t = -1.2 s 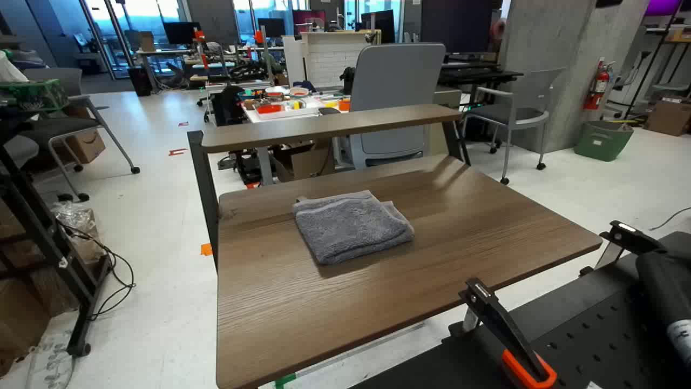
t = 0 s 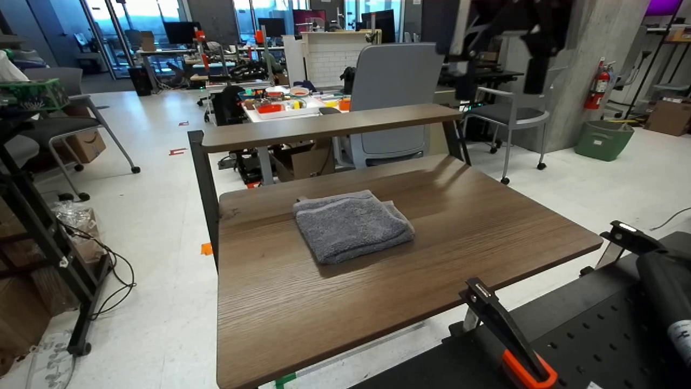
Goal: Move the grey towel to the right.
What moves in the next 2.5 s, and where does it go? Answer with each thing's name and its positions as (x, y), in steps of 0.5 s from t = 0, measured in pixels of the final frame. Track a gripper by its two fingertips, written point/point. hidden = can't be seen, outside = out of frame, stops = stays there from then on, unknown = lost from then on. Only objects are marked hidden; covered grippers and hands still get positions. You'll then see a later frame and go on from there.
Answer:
grey folded towel: (352, 226) (352, 226) (352, 226) (354, 225) (375, 218) (421, 203)
black robot gripper: (465, 100)/(532, 93) (389, 167)/(446, 152) (335, 212)/(383, 195) (325, 223)/(371, 208) (347, 218)/(391, 208) (393, 199)/(436, 198)

